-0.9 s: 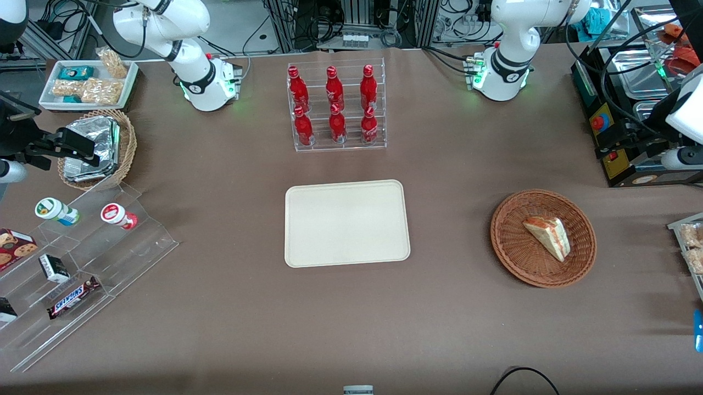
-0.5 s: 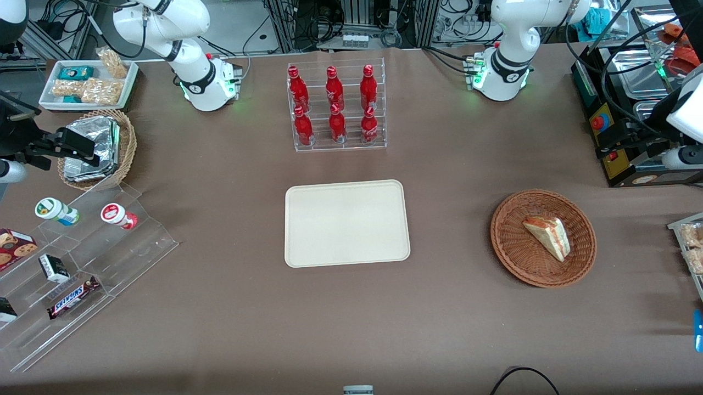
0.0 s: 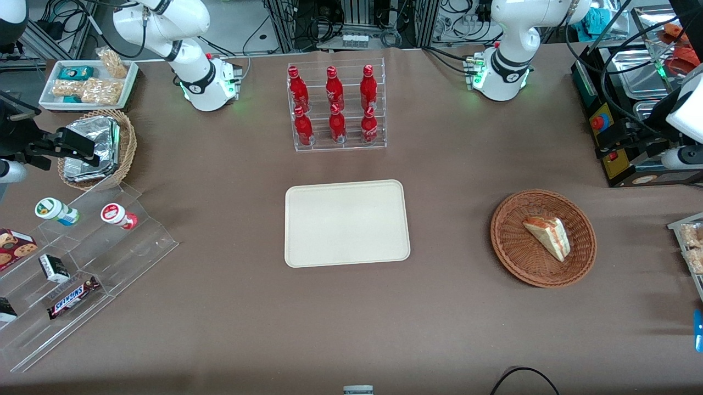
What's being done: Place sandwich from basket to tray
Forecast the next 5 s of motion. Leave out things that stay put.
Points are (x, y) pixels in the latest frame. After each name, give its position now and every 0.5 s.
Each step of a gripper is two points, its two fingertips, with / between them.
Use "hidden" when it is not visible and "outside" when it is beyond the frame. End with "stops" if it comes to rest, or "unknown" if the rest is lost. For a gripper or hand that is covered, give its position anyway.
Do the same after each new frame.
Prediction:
triangular sandwich: (549, 236) (549, 236) (549, 236) (549, 236) (549, 236) (546, 233) (516, 230) (450, 233) (384, 235) (349, 224) (345, 221)
gripper: (599, 155)/(645, 153) (576, 172)/(617, 170) (558, 209)/(592, 205) (558, 228)/(583, 211) (550, 241)/(565, 217) (539, 234)/(548, 221) (525, 222)/(532, 218) (451, 216)/(456, 216) (382, 212)/(387, 212) (343, 204)/(348, 204) (341, 205)/(346, 205)

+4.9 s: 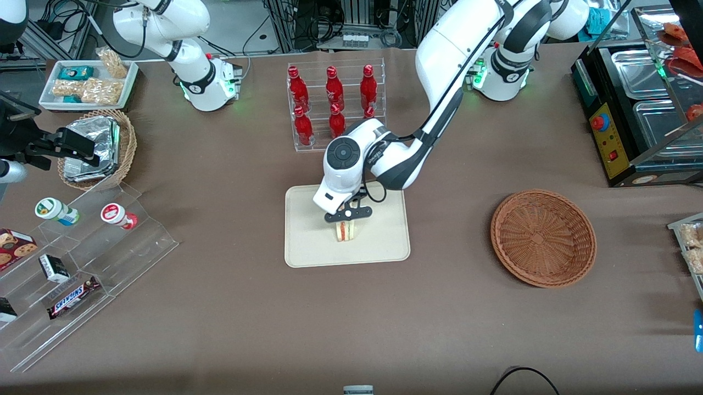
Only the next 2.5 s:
gripper: (341, 205)/(345, 204) (333, 208)/(349, 205) (353, 194)/(386, 186) (418, 208)/(451, 198) (483, 186)/(521, 182) (533, 161)/(574, 163)

